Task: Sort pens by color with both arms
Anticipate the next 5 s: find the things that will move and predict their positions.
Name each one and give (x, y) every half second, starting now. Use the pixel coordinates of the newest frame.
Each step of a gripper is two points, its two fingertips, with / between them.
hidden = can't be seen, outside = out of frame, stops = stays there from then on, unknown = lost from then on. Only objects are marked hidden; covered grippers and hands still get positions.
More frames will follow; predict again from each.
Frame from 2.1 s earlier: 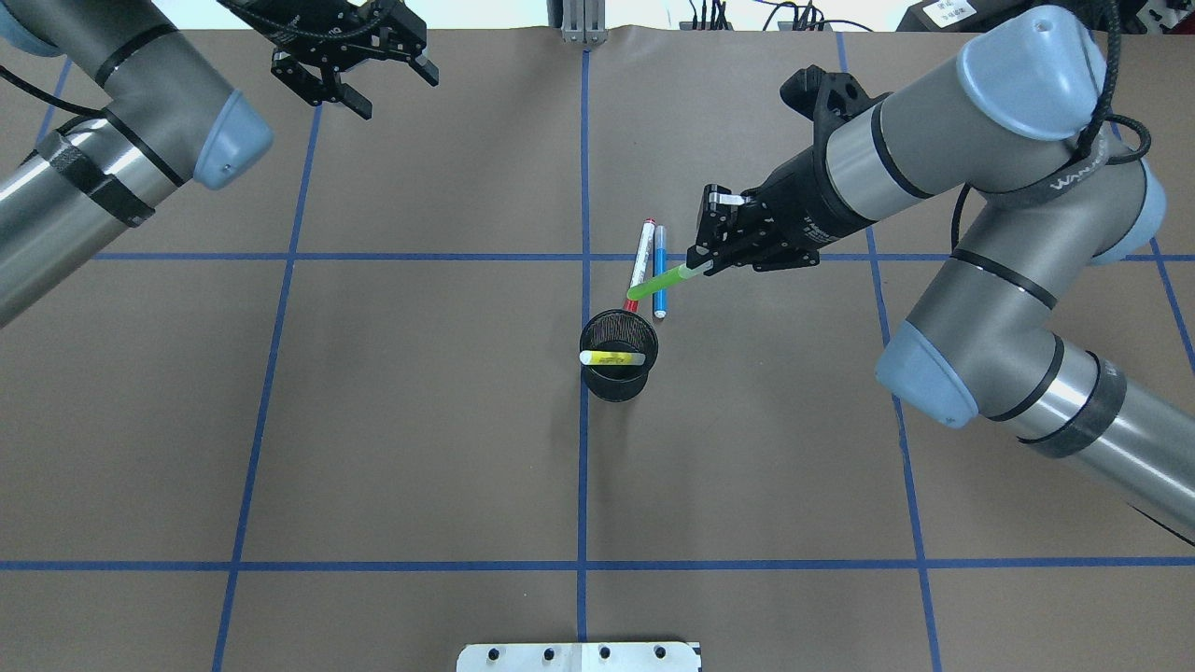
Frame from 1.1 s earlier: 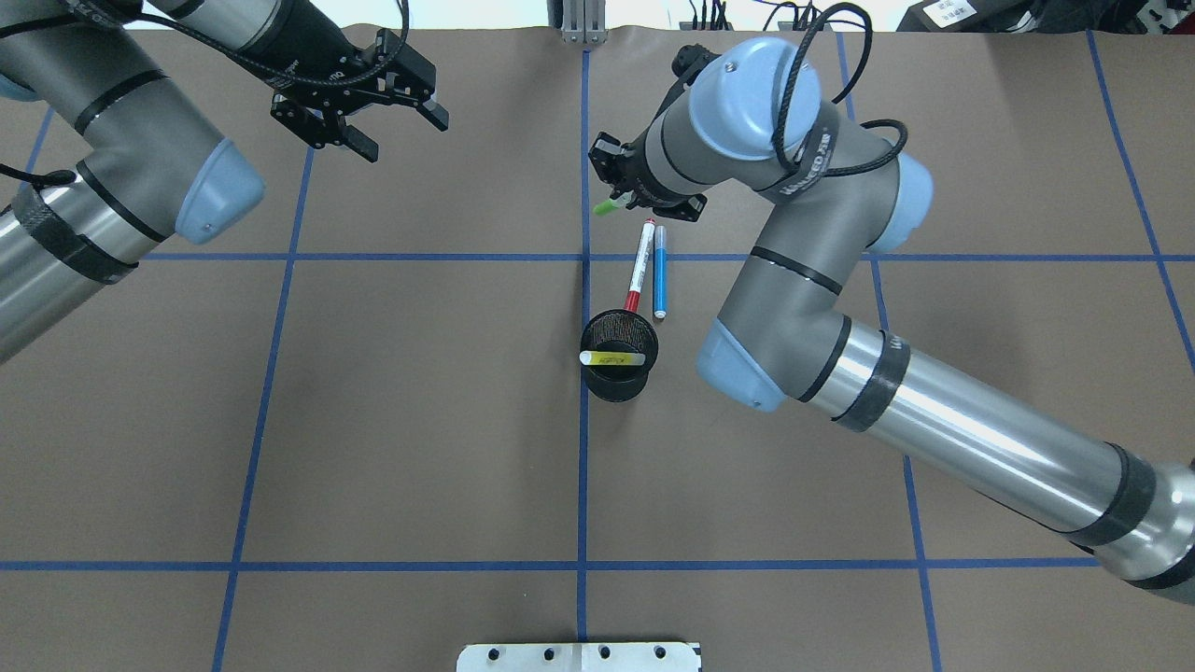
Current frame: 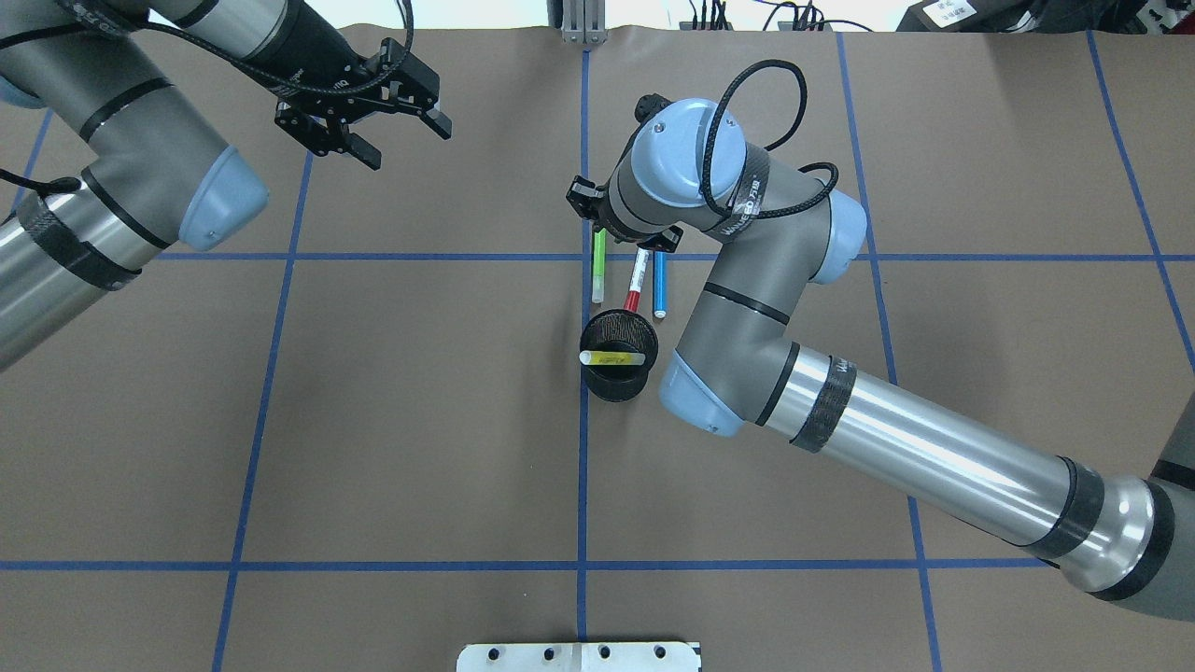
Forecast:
robot's left gripper: (383, 162)/(447, 134) (389, 166)/(454, 139) (430, 214)/(495, 192) (463, 265)/(530, 241) (520, 315)/(586, 284) (553, 352)/(609, 322) (570, 380)/(620, 353) (574, 370)/(617, 347) (567, 357)/(608, 335) (573, 356)/(612, 336) (579, 358)/(612, 340)
robot's right gripper: (601, 224)/(616, 232) (590, 220)/(650, 245) (677, 188)/(743, 215) (747, 161)/(818, 180) (782, 159)/(857, 163) stops

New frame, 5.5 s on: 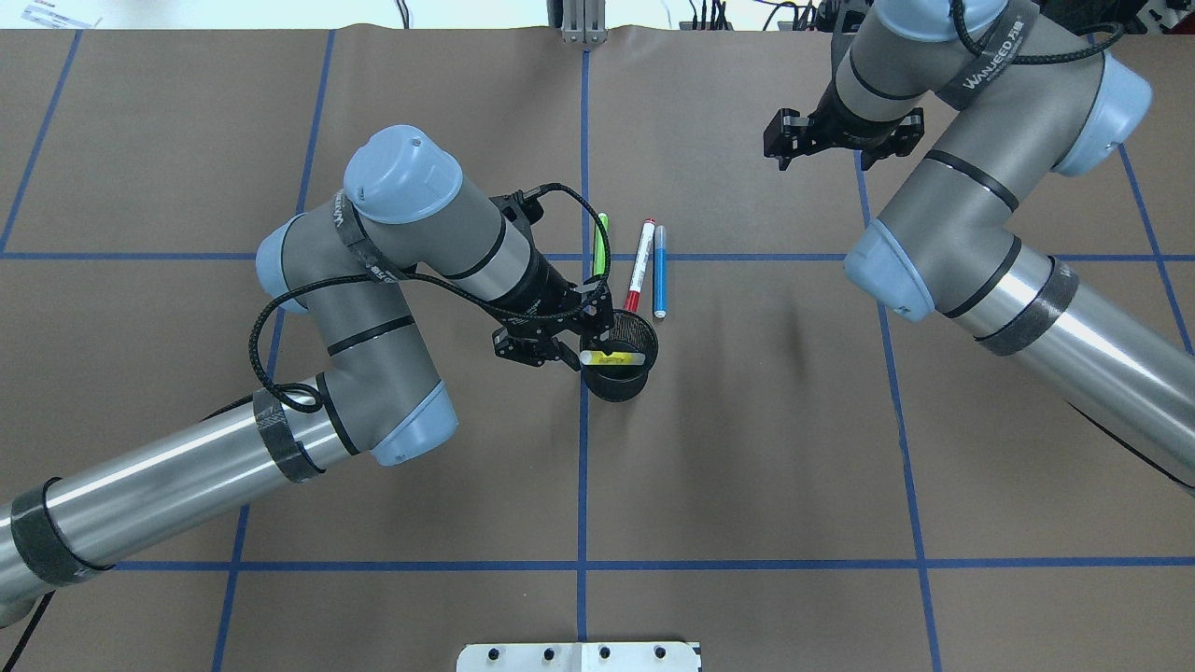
yellow marker: (612, 358) (614, 359) (616, 360) (613, 362) (624, 357) (598, 295) (566, 224) (538, 164) (542, 190) (546, 216) (558, 238)
robot's left gripper: (580, 362)/(609, 347) (585, 361)/(606, 350) (590, 359)/(605, 351) (595, 359)/(609, 352) (605, 359)/(619, 352) (582, 293)/(596, 285) (543, 219)/(557, 209) (508, 154)/(520, 144) (507, 159)/(518, 151) (529, 219)/(540, 214) (542, 253)/(554, 248)

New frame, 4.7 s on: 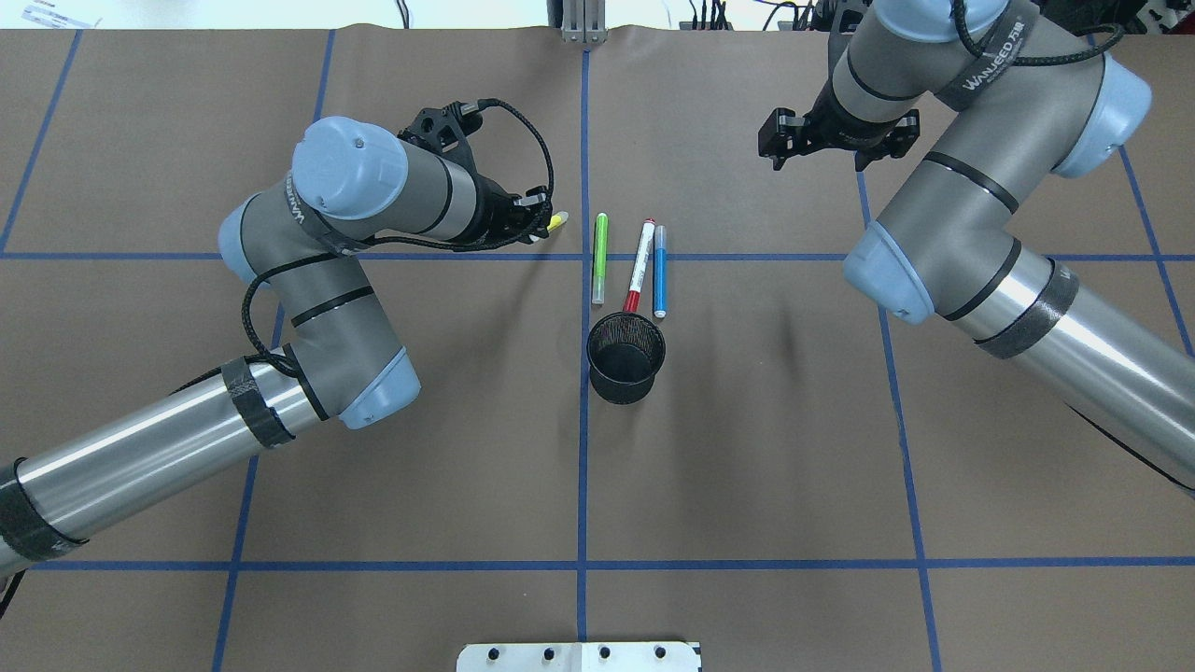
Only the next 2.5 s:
yellow marker: (547, 226) (564, 244) (581, 261) stops
robot's left gripper: (532, 233)/(543, 229) (545, 261)/(560, 256) (517, 255)/(573, 237) (367, 170)/(431, 164) (85, 90)/(143, 95) outside
robot's right gripper: (778, 164)/(853, 165) (777, 164)/(852, 164) (789, 157)/(864, 157) (883, 105)/(958, 99) (1068, 67)/(1139, 55) outside

